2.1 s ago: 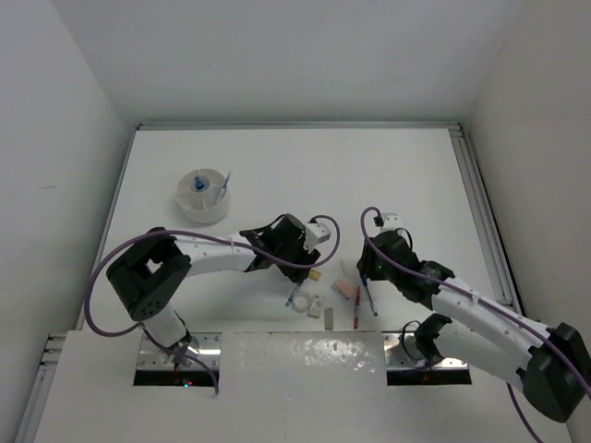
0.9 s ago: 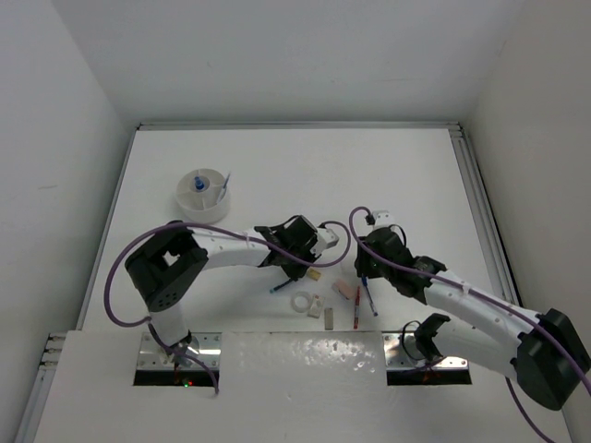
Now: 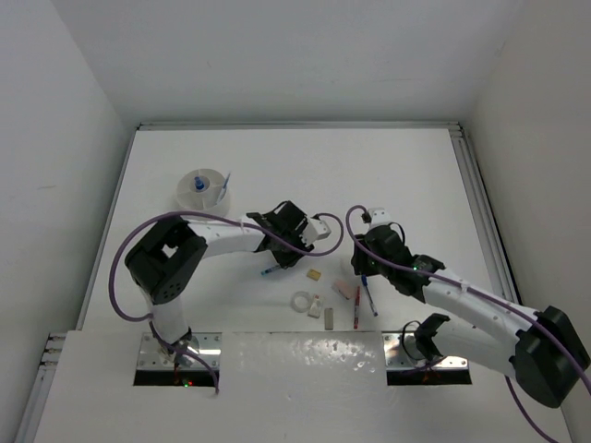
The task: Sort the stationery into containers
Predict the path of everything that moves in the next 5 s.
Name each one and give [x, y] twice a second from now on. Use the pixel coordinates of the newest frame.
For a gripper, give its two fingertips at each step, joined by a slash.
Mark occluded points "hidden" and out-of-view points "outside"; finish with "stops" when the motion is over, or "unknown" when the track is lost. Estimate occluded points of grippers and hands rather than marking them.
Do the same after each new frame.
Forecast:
light blue pen: [279, 267] [277, 264] [275, 260] [270, 261] [260, 267] [286, 240] [314, 207] [312, 202] [308, 198] stops
clear pen cap: [344, 267] hidden hidden hidden hidden [330, 158] [319, 155] [314, 153] [310, 155] [306, 157] [305, 160]
robot's left gripper: [287, 257]/[292, 265] [280, 256]/[284, 263] [279, 257]/[280, 259] [276, 257]/[277, 260] [267, 264]/[268, 267] [289, 237]/[290, 240] [320, 196]/[321, 198] [314, 193]/[315, 195] [309, 189]/[310, 191] stops
robot's right gripper: [352, 260]/[363, 258] [344, 258]/[355, 255] [342, 264]/[352, 263] [342, 264]/[350, 263] [344, 257]/[346, 257] [337, 164]/[338, 163] [320, 147]/[321, 146] [318, 142]/[319, 142] [311, 147]/[312, 146] [308, 149]/[309, 148] [306, 152]/[307, 151]

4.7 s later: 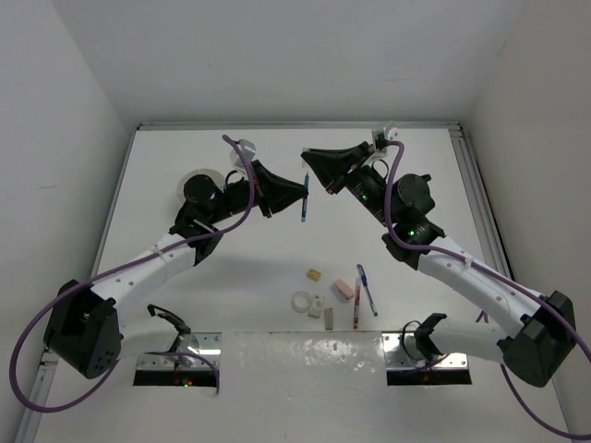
light blue pen: [305, 197] [305, 197] [305, 197] [305, 199] [306, 203] [304, 205] [302, 207] [300, 208] [300, 210] [300, 211] [299, 199]
clear pen cap: [305, 158] [305, 162] [305, 167] [308, 170] [309, 180] [311, 185] [309, 186] [307, 189] [303, 190] [299, 191] [292, 182]
robot's left gripper: [306, 187]/[307, 189] [306, 187]/[307, 189] [306, 187]/[307, 189] [306, 188]/[307, 190] [307, 194]/[308, 196] [305, 195]/[306, 197] [304, 197]/[305, 198] [302, 200]/[303, 202] stops
robot's right gripper: [306, 150]/[307, 149] [307, 154]/[308, 153] [306, 159]/[307, 158] [308, 163]/[309, 163] [308, 173]/[310, 172] [311, 179]/[313, 178] [308, 182]/[309, 182] [305, 188]/[306, 187] [304, 191]/[305, 190] [298, 188]/[299, 188] [289, 196]/[295, 192]

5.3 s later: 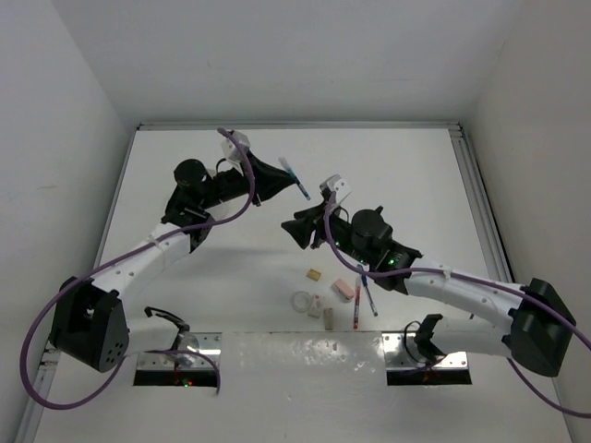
light blue pen: [296, 180] [296, 177] [295, 187] [295, 188] [297, 187] [297, 188] [297, 188] [296, 189] [294, 189] stops
clear pen cap: [285, 164] [284, 162] [288, 171] [291, 172] [294, 171] stops
robot's left gripper: [293, 176]/[295, 178] [293, 173]/[294, 176] [294, 184]/[296, 187] [296, 187]/[297, 189] [295, 181]/[300, 196] [299, 182]/[301, 194] [300, 186]/[301, 200] [304, 183]/[305, 193] [305, 186]/[305, 189] [300, 188]/[301, 191] [301, 191]/[303, 194]
robot's right gripper: [284, 221]/[294, 213] [301, 217]/[316, 202] [297, 207]/[308, 196] [293, 199]/[294, 197] [292, 192]/[293, 190] [292, 187]/[294, 185] [290, 194]/[291, 192] [287, 201]/[289, 199] [284, 206]/[293, 193] [297, 200]/[317, 173] [282, 174]/[294, 160]

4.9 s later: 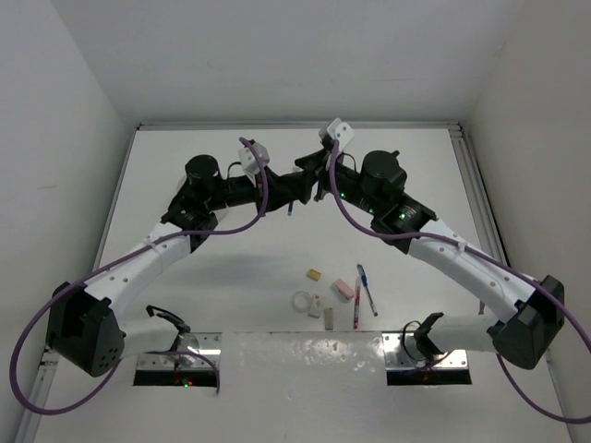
light blue pen: [293, 193] [294, 194] [295, 197] [284, 194] [250, 174] [221, 179] [218, 183] hidden hidden hidden hidden
clear pen cap: [295, 174] hidden hidden [285, 174] [251, 161] [224, 166] [221, 172] hidden hidden hidden hidden
robot's left gripper: [301, 191]/[303, 194] [301, 190]/[302, 193] [302, 194]/[303, 197] [292, 191]/[293, 195] [256, 174]/[259, 177] [222, 174]/[225, 176] [221, 176]/[224, 178] [221, 181]/[226, 184] [219, 182]/[232, 191] [238, 174]/[251, 185] [246, 196]/[260, 205]
robot's right gripper: [281, 175]/[295, 160] [286, 166]/[288, 164] [289, 174]/[291, 172] [276, 181]/[299, 164] [289, 169]/[318, 151] [300, 170]/[327, 154] [306, 168]/[332, 155] [308, 167]/[333, 155] [309, 167]/[335, 154] [351, 201]/[362, 200] [371, 281]/[375, 281]

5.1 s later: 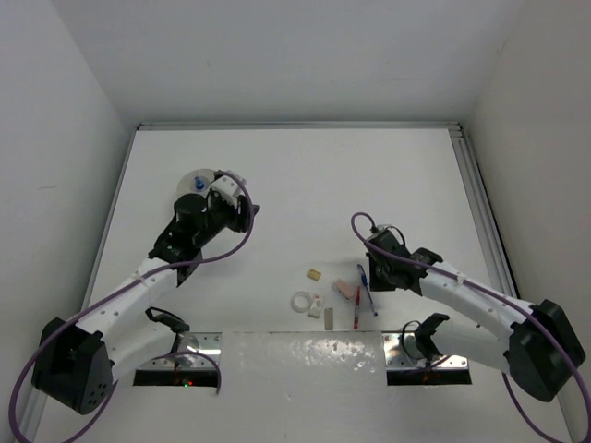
dark blue ballpoint pen: [368, 290] [367, 290] [372, 275] [329, 239] [284, 203] [272, 204] [246, 182] [226, 186] hidden hidden hidden
robot's left gripper: [244, 196]/[259, 205] [239, 196]/[255, 204] [239, 193]/[258, 204] [267, 191]/[285, 214] [275, 191]/[287, 207] [275, 188]/[282, 196] [264, 177]/[267, 180] [216, 173]/[220, 174] [219, 173]/[227, 178] [211, 163]/[236, 175] [231, 167]/[255, 178]
robot's right gripper: [371, 285]/[375, 285] [367, 300]/[374, 300] [376, 284]/[377, 284] [335, 211]/[336, 210] [282, 208]/[283, 208] [276, 212]/[276, 211] [269, 219]/[292, 195] [283, 221]/[309, 200] [290, 220]/[316, 201] [307, 212]/[337, 199] [345, 269]/[361, 266]

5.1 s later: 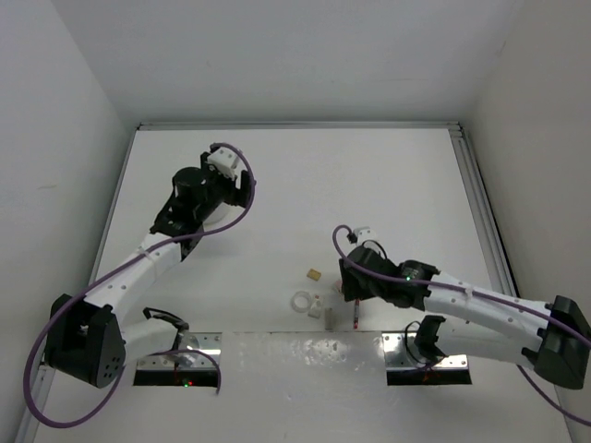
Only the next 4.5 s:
red pen: [356, 303] [356, 303] [368, 301] [348, 249] [289, 210] [283, 211] [280, 207] hidden hidden hidden
robot's left gripper: [232, 169]/[255, 181] [232, 171]/[256, 183] [232, 169]/[256, 181] [254, 173]/[278, 195] [285, 195]/[293, 214] [289, 191]/[291, 195] [279, 182]/[282, 185] [217, 165]/[222, 167] [216, 174]/[221, 176] [207, 173]/[235, 186]
robot's right gripper: [344, 288]/[362, 283] [353, 313]/[371, 309] [362, 304]/[363, 304] [360, 247]/[362, 247] [292, 214]/[293, 213] [285, 213]/[286, 212] [277, 220]/[302, 193] [287, 213]/[315, 191] [296, 213]/[325, 192] [303, 217]/[332, 197]

